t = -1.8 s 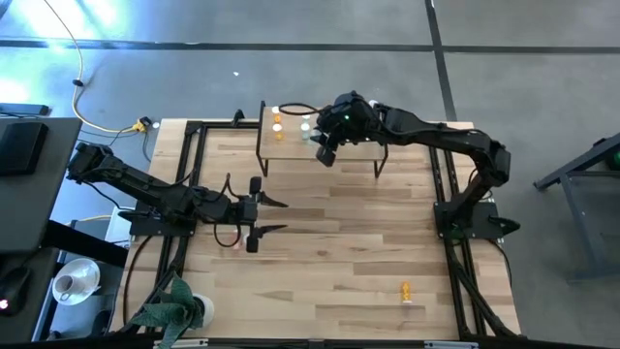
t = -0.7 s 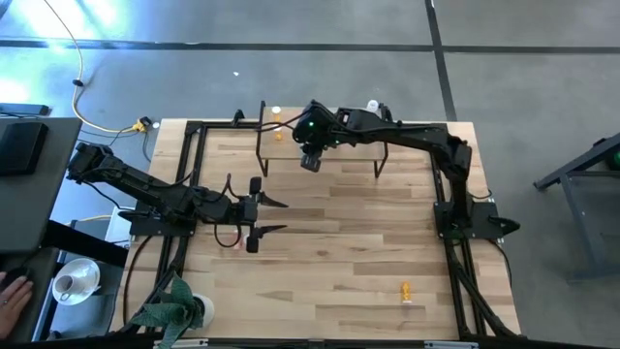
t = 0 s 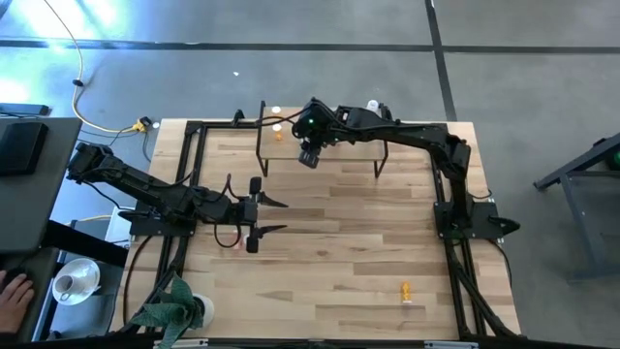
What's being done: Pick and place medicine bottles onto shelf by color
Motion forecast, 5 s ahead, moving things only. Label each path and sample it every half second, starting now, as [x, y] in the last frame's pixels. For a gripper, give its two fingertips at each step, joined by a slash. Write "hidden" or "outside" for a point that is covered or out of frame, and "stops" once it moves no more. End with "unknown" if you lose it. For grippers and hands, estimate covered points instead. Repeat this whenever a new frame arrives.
robot's left gripper: [288, 208]/[288, 225] [288, 208]/[288, 225] [288, 208]/[288, 225] [288, 208]/[287, 226] [280, 222]/[280, 238] [263, 233]/[265, 247] [257, 231]/[260, 245] [255, 243]/[258, 258] [248, 254]/[252, 269] [250, 247]/[257, 260] [251, 240]/[258, 252]
robot's right gripper: [302, 147]/[305, 138] [303, 149]/[307, 140] [322, 176]/[324, 165] [340, 205]/[340, 195] [349, 222]/[352, 211] [342, 230]/[345, 219] [343, 231]/[347, 220] [344, 236]/[348, 225] stops

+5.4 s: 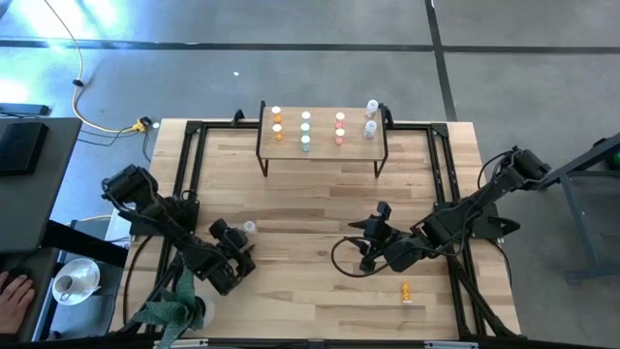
white medicine bottle: [249, 230] [250, 229] [250, 227] [264, 241] [278, 256] [285, 258] [291, 257] [296, 256] [299, 255] [299, 254] [315, 224]
robot's left gripper: [246, 234]/[254, 245] [248, 223]/[257, 234] [249, 222]/[256, 231] [256, 232]/[260, 239] [279, 255]/[280, 264] [293, 247]/[294, 256] [293, 252]/[293, 260] [300, 251]/[301, 260] [303, 250]/[304, 259] stops
robot's right gripper: [345, 237]/[348, 226] [345, 237]/[348, 226] [345, 237]/[348, 226] [345, 237]/[348, 226] [331, 250]/[333, 238] [314, 260]/[315, 245] [301, 266]/[299, 250] [299, 265]/[297, 249] [300, 265]/[297, 250] [299, 258]/[298, 248] [300, 253]/[299, 244]

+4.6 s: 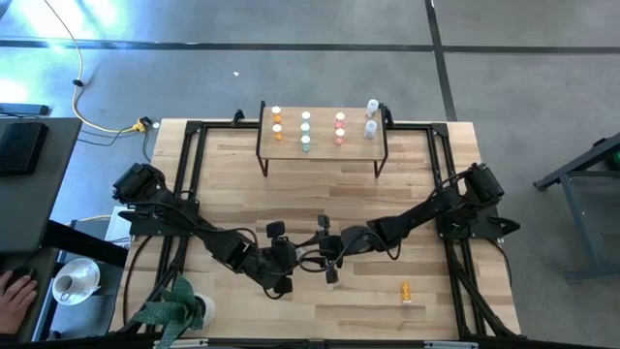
white medicine bottle: [299, 254] [319, 217] [338, 180] [357, 142] [367, 142] [372, 144] stops
robot's left gripper: [303, 249]/[304, 260] [299, 244]/[301, 261] [293, 231]/[296, 248] [294, 224]/[296, 239] [296, 223]/[297, 239] [302, 227]/[302, 243] [302, 227]/[302, 243] [302, 227]/[302, 242] [298, 224]/[298, 240] [274, 233]/[277, 248] [245, 236]/[252, 248]
robot's right gripper: [299, 258]/[298, 248] [302, 249]/[302, 240] [320, 204]/[322, 194] [350, 144]/[356, 137] [362, 143]/[368, 138] [364, 145]/[371, 141] [367, 143]/[373, 139] [366, 144]/[374, 139] [366, 142]/[376, 135] [357, 177]/[362, 166] [357, 191]/[360, 178]

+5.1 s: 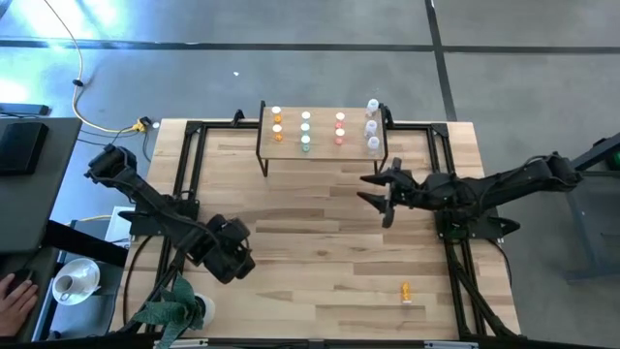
pink bottle with white cap: hidden hidden hidden hidden hidden [257, 239] [283, 257] [315, 267] [326, 261] [330, 252] [334, 244]
robot's left gripper: [243, 238]/[251, 250] [236, 236]/[247, 246] [226, 234]/[238, 241] [226, 236]/[239, 242] [229, 238]/[238, 243] [238, 239]/[242, 242] [281, 257]/[283, 262] [312, 273]/[310, 278] [334, 257]/[332, 263] [339, 247]/[337, 253] [340, 242]/[339, 248]
robot's right gripper: [357, 192]/[359, 179] [351, 198]/[354, 186] [351, 205]/[353, 191] [351, 203]/[354, 190] [352, 207]/[355, 193] [354, 219]/[356, 205] [351, 237]/[348, 221] [354, 252]/[349, 236] [347, 254]/[341, 237] [340, 256]/[335, 240] [338, 250]/[335, 237]

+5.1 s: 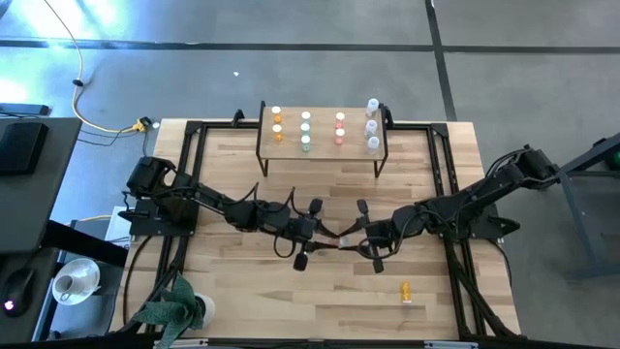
pink bottle with white cap: [335, 242] [335, 238] [335, 234] [335, 234] [337, 232] [340, 224] [342, 189] [345, 154] [342, 146] hidden hidden
robot's left gripper: [340, 241]/[339, 247] [342, 232]/[340, 240] [342, 230]/[341, 238] [342, 230]/[341, 238] [341, 226]/[339, 241] [333, 224]/[331, 239] [314, 219]/[311, 234] [308, 223]/[305, 237] stops
robot's right gripper: [338, 249]/[336, 238] [337, 243]/[335, 235] [337, 240]/[335, 233] [336, 240]/[335, 233] [336, 238]/[335, 231] [336, 235]/[335, 227] [332, 196]/[333, 189] [337, 150]/[340, 145] [336, 147]/[340, 143] stops

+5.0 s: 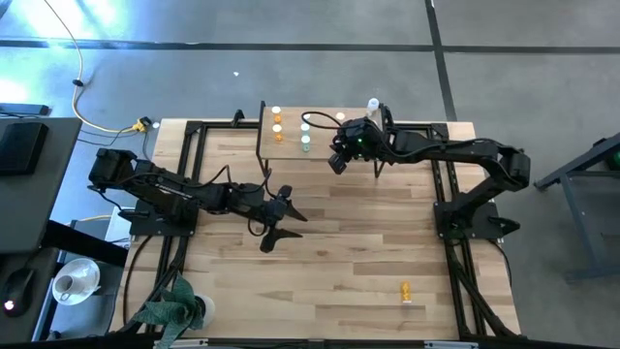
robot's left gripper: [307, 222]/[303, 236] [307, 222]/[303, 236] [306, 222]/[302, 236] [306, 222]/[302, 237] [304, 232]/[299, 246] [302, 242]/[296, 257] stops
robot's right gripper: [332, 147]/[336, 143] [330, 148]/[337, 141] [335, 146]/[341, 138] [356, 182]/[361, 173] [372, 223]/[378, 214] [390, 262]/[398, 255] [402, 285]/[411, 281] [403, 288]/[412, 284] [402, 292]/[411, 288] [401, 289]/[405, 287] [362, 280]/[364, 276]

